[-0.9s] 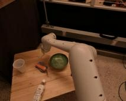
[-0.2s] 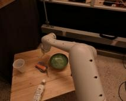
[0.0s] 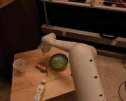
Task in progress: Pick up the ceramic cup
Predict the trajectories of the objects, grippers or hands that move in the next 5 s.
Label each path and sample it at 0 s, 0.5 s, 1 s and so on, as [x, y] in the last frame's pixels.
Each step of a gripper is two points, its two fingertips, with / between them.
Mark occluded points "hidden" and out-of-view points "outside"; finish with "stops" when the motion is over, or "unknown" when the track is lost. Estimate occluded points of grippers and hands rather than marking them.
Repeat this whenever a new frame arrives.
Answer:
robot's right gripper: [47, 51]/[39, 58] [47, 51]/[39, 58] [47, 51]/[39, 58] [47, 51]/[39, 58] [44, 50]/[35, 58] [40, 50]/[30, 59] [35, 50]/[26, 59] [31, 50]/[21, 59] [29, 52]/[20, 62] [28, 55]/[21, 65] [26, 59]/[22, 65]

